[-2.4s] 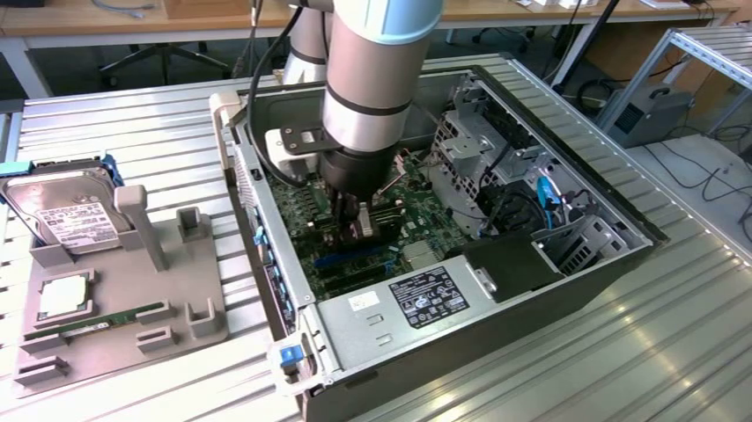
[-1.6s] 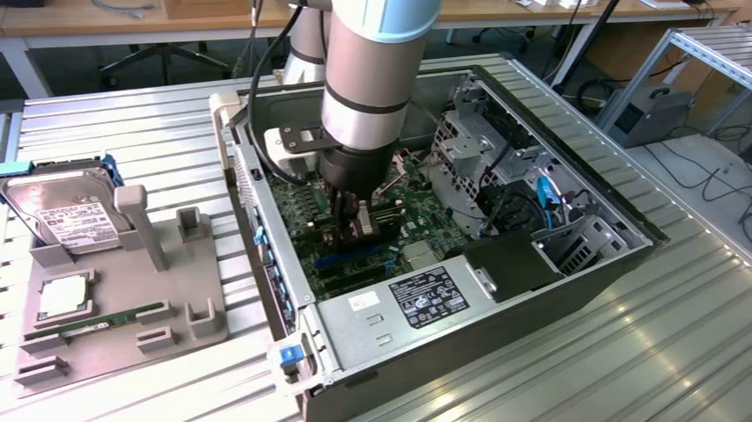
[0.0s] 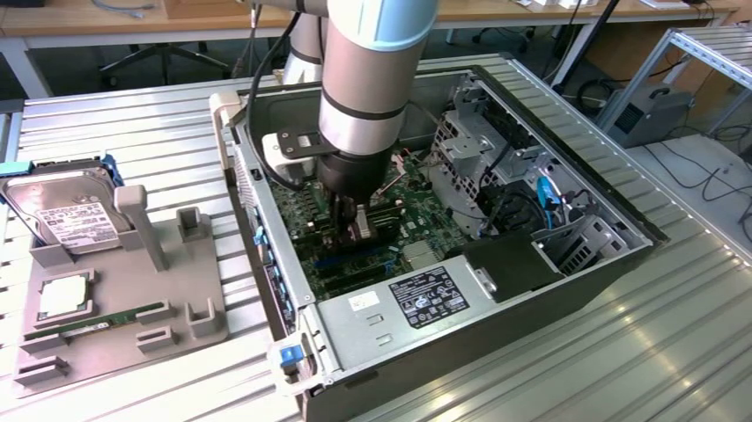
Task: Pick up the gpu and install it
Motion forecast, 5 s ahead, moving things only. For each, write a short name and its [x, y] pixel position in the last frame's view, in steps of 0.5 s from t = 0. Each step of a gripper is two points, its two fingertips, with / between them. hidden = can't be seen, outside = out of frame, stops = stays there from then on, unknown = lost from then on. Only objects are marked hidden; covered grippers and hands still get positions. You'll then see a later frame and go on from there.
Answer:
gripper: [336, 235]/[340, 246] [336, 235]/[340, 246] [336, 237]/[340, 248] [335, 222]/[341, 237] [339, 227]/[339, 227] [346, 225]/[347, 225] [360, 221]/[360, 221] [361, 221]/[361, 221] [359, 221]/[359, 222] [349, 224]/[349, 225] [342, 227]/[343, 227]

